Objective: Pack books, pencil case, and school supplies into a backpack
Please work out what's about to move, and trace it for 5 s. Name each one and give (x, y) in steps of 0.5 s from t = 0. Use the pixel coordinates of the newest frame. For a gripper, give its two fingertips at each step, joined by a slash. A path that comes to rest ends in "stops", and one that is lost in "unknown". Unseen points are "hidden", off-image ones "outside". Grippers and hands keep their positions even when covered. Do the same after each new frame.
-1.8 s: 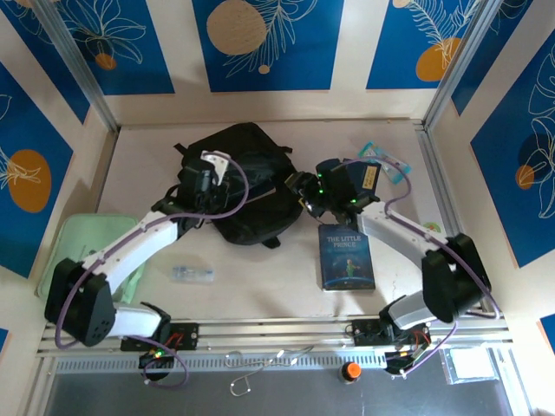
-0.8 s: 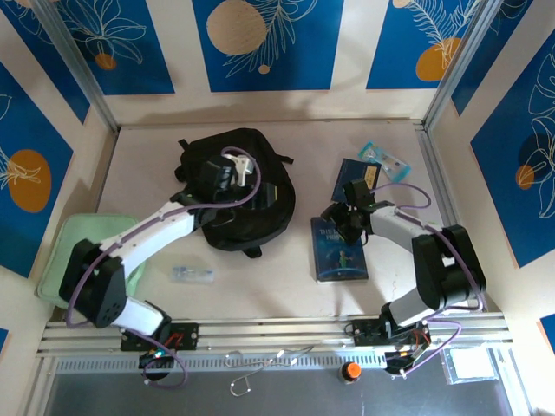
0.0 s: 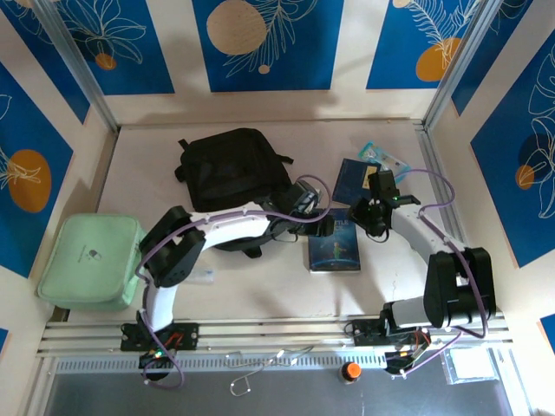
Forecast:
blue Little Prince book: (334, 239) (334, 239) (333, 239) (333, 239) (335, 236) (334, 232) (309, 205) (276, 168) (273, 165) (270, 162) (267, 159)
left gripper: (332, 223)/(317, 234) (323, 231)/(308, 239) (324, 229)/(307, 240) (324, 227)/(306, 240) (325, 219)/(312, 231) (328, 217)/(319, 226) (301, 194)/(295, 202) (264, 162)/(261, 171) (261, 162)/(258, 172) (258, 161)/(255, 172) (256, 160)/(251, 173)
right gripper: (349, 215)/(360, 229) (348, 226)/(358, 235) (348, 228)/(359, 237) (349, 230)/(359, 239) (352, 230)/(360, 240) (349, 231)/(356, 242) (334, 215)/(342, 231) (317, 192)/(327, 215) (306, 187)/(314, 206) (294, 181)/(300, 195) (282, 176)/(286, 185)

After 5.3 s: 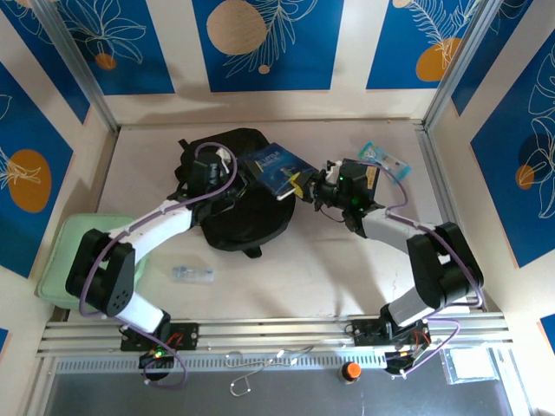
black backpack: (238, 189) (238, 189) (238, 189) (238, 189) (240, 186) (242, 186) (248, 191) (258, 198) stops
blue Little Prince book: (279, 171) (309, 178) (321, 184) (324, 186) (331, 188) (317, 197) (297, 203) (284, 201) (270, 195) hidden hidden
left gripper: (252, 162)/(247, 183) (267, 202)/(261, 211) (282, 215)/(274, 220) (285, 215)/(277, 220) (283, 199)/(278, 204) (286, 183)/(282, 188) (290, 171)/(286, 177) (292, 167)/(288, 173) stops
right gripper: (290, 179)/(293, 187) (320, 188)/(323, 195) (331, 194)/(334, 200) (334, 195)/(337, 202) (340, 199)/(343, 205) (329, 207)/(332, 213) (310, 211)/(314, 217) (298, 210)/(301, 216) (284, 205)/(288, 211) (278, 201)/(283, 211) (273, 199)/(278, 214)

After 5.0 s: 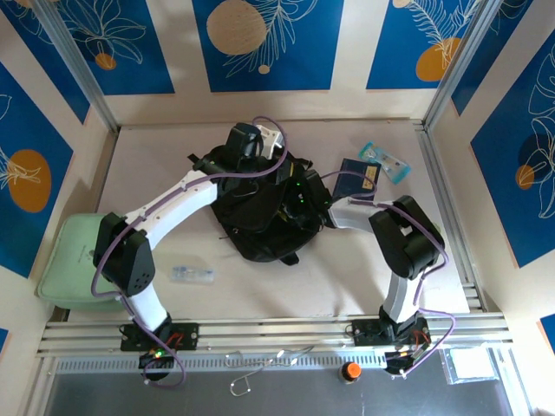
black backpack: (261, 199) (252, 197) (254, 196) (256, 194) (235, 186) stops
navy notebook with yellow label: (356, 183) (356, 183) (356, 183) (356, 183) (356, 183) (354, 188) (336, 216) (329, 225) stops
left gripper: (292, 166)/(289, 172) (286, 166)/(283, 172) (276, 178)/(272, 186) (264, 192)/(259, 202) (240, 176)/(236, 186) (244, 174)/(240, 185) (269, 179)/(263, 190) (298, 189)/(289, 202) (319, 202)/(305, 214) (321, 211)/(306, 224) (321, 215)/(305, 228)
right gripper: (273, 198)/(277, 214) (277, 192)/(273, 211) (302, 196)/(307, 214) (330, 201)/(346, 218) (325, 171)/(350, 191) (319, 176)/(344, 194) (302, 206)/(327, 224) (317, 201)/(337, 219) (324, 207)/(345, 224) (327, 209)/(346, 225) (329, 208)/(346, 225)

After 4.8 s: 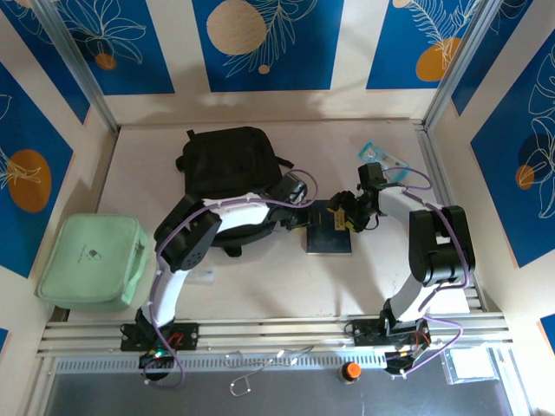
navy notebook with yellow label: (329, 226) (329, 225) (328, 222) (323, 217) (302, 191) (288, 170) (287, 162) (286, 164) (319, 170) (331, 176) (342, 181)
left gripper: (320, 216)/(304, 229) (323, 214)/(306, 227) (326, 213)/(311, 224) (318, 210)/(312, 217) (297, 186)/(292, 193) (283, 169)/(280, 175) (281, 164)/(278, 170) (281, 165)/(277, 175) (268, 186)/(263, 196) (272, 191)/(267, 200) (278, 196)/(272, 204)
right gripper: (328, 209)/(346, 225) (330, 208)/(346, 225) (329, 206)/(343, 225) (329, 205)/(341, 224) (330, 200)/(340, 220) (317, 192)/(325, 212) (299, 182)/(303, 201) (294, 181)/(298, 189) (320, 186)/(323, 192) (331, 191)/(334, 197) (340, 196)/(344, 202)

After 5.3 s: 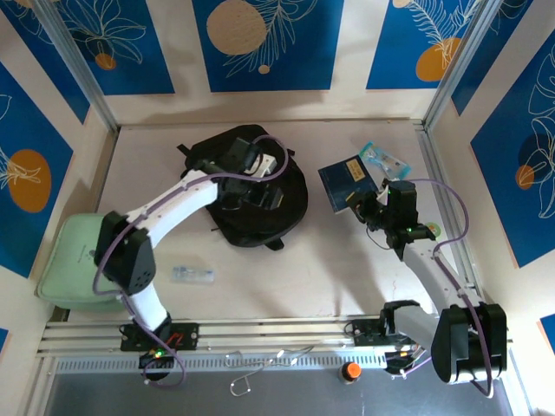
navy notebook with yellow label: (349, 184) (349, 186) (349, 188) (345, 190) (335, 196) (322, 202) (298, 204) (286, 199) (271, 190) hidden hidden
left gripper: (281, 198)/(275, 205) (267, 228)/(259, 234) (264, 239)/(255, 242) (260, 229)/(253, 231) (258, 214)/(252, 218) (257, 203)/(251, 207) stops
right gripper: (346, 199)/(349, 205) (346, 201)/(349, 207) (346, 202)/(350, 208) (343, 205)/(347, 211) (335, 211)/(338, 217) (323, 217)/(326, 223) (301, 217)/(305, 223) (289, 213)/(292, 219) (276, 202)/(280, 208) (272, 196)/(274, 204) (270, 189)/(269, 202)

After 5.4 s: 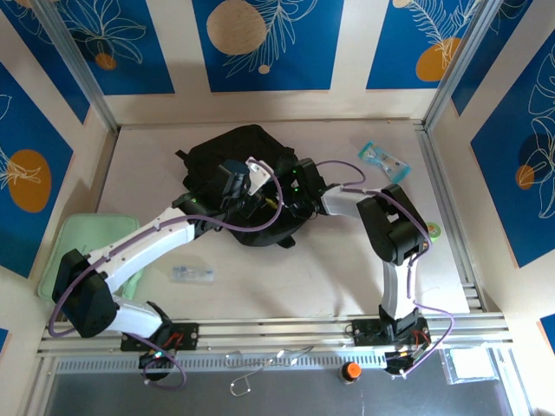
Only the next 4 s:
black backpack: (248, 185) (249, 185) (260, 184) (267, 183) stops
left gripper: (255, 207)/(250, 211) (261, 209)/(256, 213) (284, 202)/(278, 208) (283, 198)/(277, 206) (241, 201)/(237, 212) (230, 195)/(224, 209) (232, 198)/(225, 207) (232, 193)/(228, 200) (232, 188)/(230, 194)
right gripper: (268, 185)/(265, 200) (278, 191)/(282, 206) (310, 200)/(321, 216) (330, 204)/(344, 222) (325, 202)/(340, 219) (323, 205)/(338, 221) (322, 205)/(336, 222) (293, 213)/(303, 225) (265, 221)/(269, 229)

